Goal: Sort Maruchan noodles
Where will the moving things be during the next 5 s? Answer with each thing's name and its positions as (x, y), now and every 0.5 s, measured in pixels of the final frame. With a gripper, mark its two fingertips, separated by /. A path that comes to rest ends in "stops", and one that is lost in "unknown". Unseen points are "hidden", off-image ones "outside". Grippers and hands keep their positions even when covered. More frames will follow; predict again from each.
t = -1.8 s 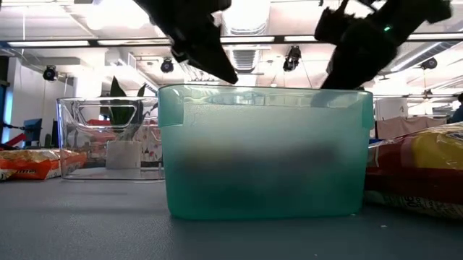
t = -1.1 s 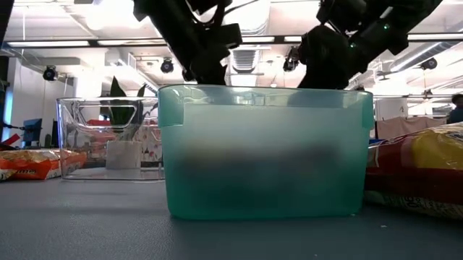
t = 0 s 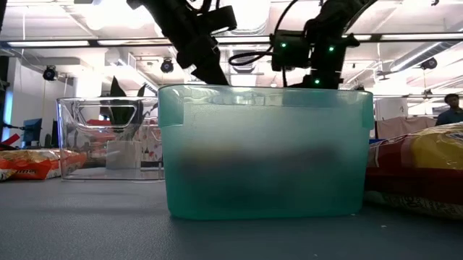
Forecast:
robot's left gripper: (230, 92)/(230, 92) (220, 80)/(220, 80) (220, 78)/(220, 78) (213, 44)/(213, 44) (269, 86)/(269, 86) (290, 143)/(290, 143) (283, 162)/(283, 162) (279, 168)/(279, 168) (275, 171)/(275, 171) (279, 160)/(279, 160) (280, 157)/(280, 157)
robot's right gripper: (306, 149)/(315, 146) (308, 158)/(312, 157) (310, 148)/(310, 148) (309, 104)/(309, 104) (329, 136)/(330, 137) (332, 130)/(344, 137) (322, 141)/(343, 155) (309, 153)/(330, 166) (300, 143)/(313, 154) (298, 141)/(310, 151) (295, 139)/(302, 145)

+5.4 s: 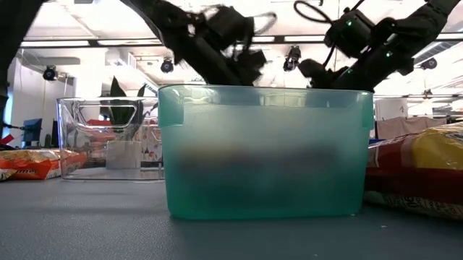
red ramen packet: hidden hidden (259, 58) (283, 85) (295, 108) hidden hidden hidden hidden hidden hidden
robot's left gripper: (270, 120)/(270, 120) (234, 54)/(234, 54) (201, 18)/(201, 18) (186, 19)/(186, 19) (186, 22)/(186, 22) (185, 26)/(185, 26) (185, 27)/(185, 27) (186, 28)/(186, 28) (193, 44)/(193, 44) (196, 27)/(196, 27) (196, 26)/(196, 26)
robot's right gripper: (293, 125)/(299, 132) (275, 77)/(279, 85) (257, 56)/(261, 60) (292, 98)/(293, 94) (305, 111)/(310, 111) (323, 128)/(329, 128) (329, 129)/(337, 128) (336, 115)/(344, 113) (317, 76)/(323, 79) (348, 117)/(356, 120) (353, 151)/(359, 148)

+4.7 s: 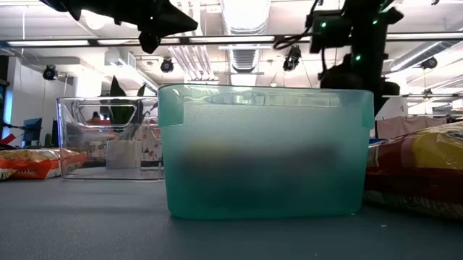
yellow and blue soy sauce ramen packet: hidden hidden hidden hidden hidden hidden (300, 68) (294, 61) (289, 53) (285, 50) (279, 45)
robot's left gripper: (196, 26)/(196, 26) (196, 26)/(196, 26) (196, 26)/(196, 26) (196, 26)/(196, 26) (197, 24)/(197, 24) (207, 26)/(207, 26) (224, 5)/(224, 5) (259, 28)/(261, 16) (271, 27)/(268, 15) (271, 25)/(270, 20) (267, 14)/(266, 11)
robot's right gripper: (352, 132)/(361, 132) (360, 155)/(364, 150) (357, 162)/(361, 157) (358, 160)/(359, 160) (339, 137)/(339, 137) (306, 94)/(306, 94) (298, 41)/(298, 41) (290, 23)/(290, 23) (282, 25)/(282, 25) (273, 21)/(273, 21) (276, 9)/(276, 13)

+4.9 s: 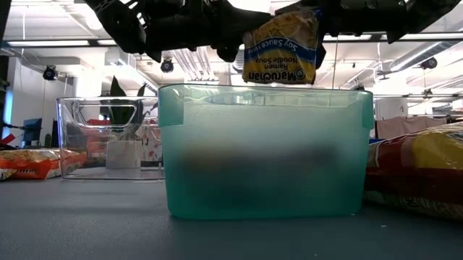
yellow and blue soy sauce ramen packet: (283, 48) (264, 32) (166, 71) (150, 114) (159, 129) (161, 136) (162, 144) stops
robot's left gripper: (268, 17)/(268, 15) outside (179, 49)/(180, 47) (168, 98)/(168, 98) (180, 115)/(179, 114) (181, 126)/(180, 125) (185, 126)/(183, 126) (194, 112)/(192, 112) (188, 85)/(188, 81) (146, 50)/(145, 40) outside
robot's right gripper: (274, 15)/(274, 16) outside/(280, 13) (287, 8)/(284, 27) (285, 14)/(283, 33) (286, 21)/(284, 39) (286, 22)/(285, 41) (286, 22)/(285, 41) (286, 22)/(285, 41) (287, 29)/(286, 46) (289, 36)/(288, 52) (294, 24)/(291, 39)

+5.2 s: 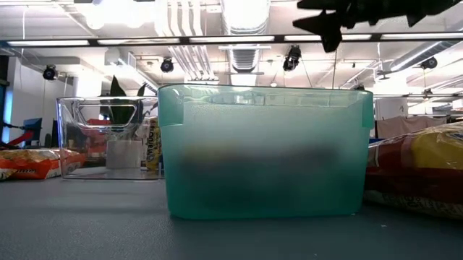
orange chicken ramen packet: hidden hidden hidden hidden hidden hidden (30, 144) (36, 174) (38, 181) stops
robot's right gripper: (296, 7)/(293, 23) outside/(296, 13) outside/(296, 13) outside/(296, 11) outside/(295, 5) outside outside outside outside/(273, 13) outside (277, 9)/(273, 22)

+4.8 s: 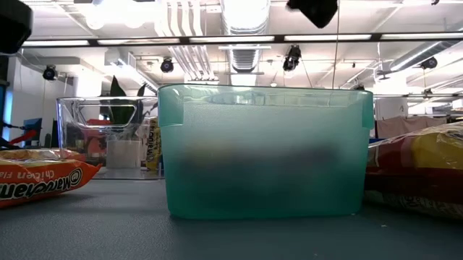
translucent teal plastic bin: (265, 151) (265, 151) (265, 151) (265, 151) (265, 151) (265, 151) (269, 151) (273, 151) stops
orange chicken ramen packet: (38, 181) (38, 181) (38, 181) (38, 181) (45, 184) (50, 184) (51, 186) (53, 186) (56, 176) (57, 162) (61, 110)
robot's right gripper: outside/(289, 8) (222, 12)/(222, 25) (134, 48)/(134, 49) (96, 78)/(96, 78) (77, 94)/(77, 94) (55, 135)/(55, 135) (63, 160)/(63, 160) (68, 163)/(68, 163) (69, 165)/(69, 165) (69, 120)/(70, 120) (116, 35)/(125, 47)

